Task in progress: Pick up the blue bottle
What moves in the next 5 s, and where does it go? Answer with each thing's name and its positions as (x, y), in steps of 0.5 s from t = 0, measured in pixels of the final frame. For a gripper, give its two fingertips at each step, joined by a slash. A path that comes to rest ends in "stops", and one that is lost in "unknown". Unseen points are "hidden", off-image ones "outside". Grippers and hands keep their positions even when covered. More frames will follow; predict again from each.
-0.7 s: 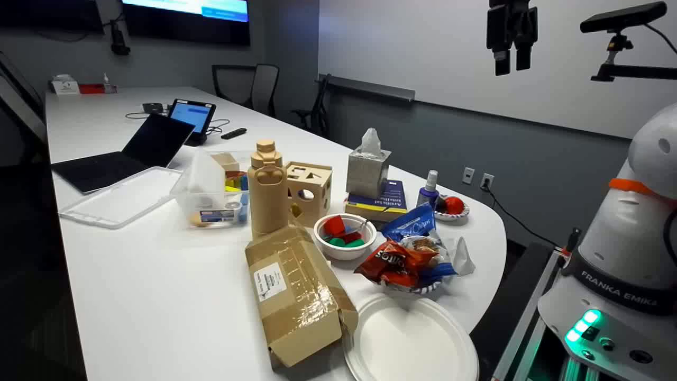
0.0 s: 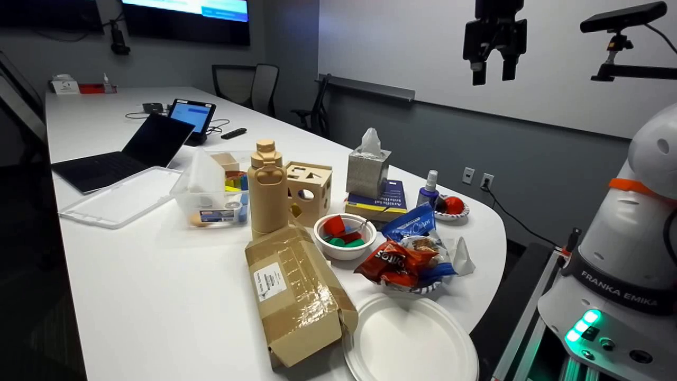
gripper: (507, 80)/(480, 86) (483, 99)/(447, 104) (481, 125)/(443, 127) (476, 145)/(439, 145) (462, 154)/(426, 154) (454, 166)/(420, 166) (453, 170)/(418, 169) (451, 173)/(422, 172) (441, 176)/(431, 176) stops

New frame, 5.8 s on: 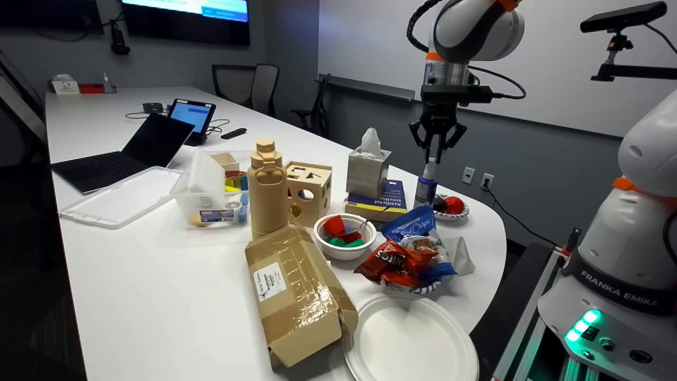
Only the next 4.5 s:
blue spray bottle: (426, 186) (452, 213) (456, 225) stops
clear bottle cap: (431, 166) (428, 160) (428, 160) (426, 178) (424, 195) (423, 203) hidden hidden hidden hidden
gripper: (437, 163)/(427, 163) (435, 158)/(425, 158) (435, 158)/(425, 158) (435, 171)/(426, 171) (428, 192)/(419, 191) (426, 201)/(418, 201) (424, 208)/(415, 207) (428, 200)/(404, 197) (431, 196)/(403, 192) (434, 200)/(405, 197)

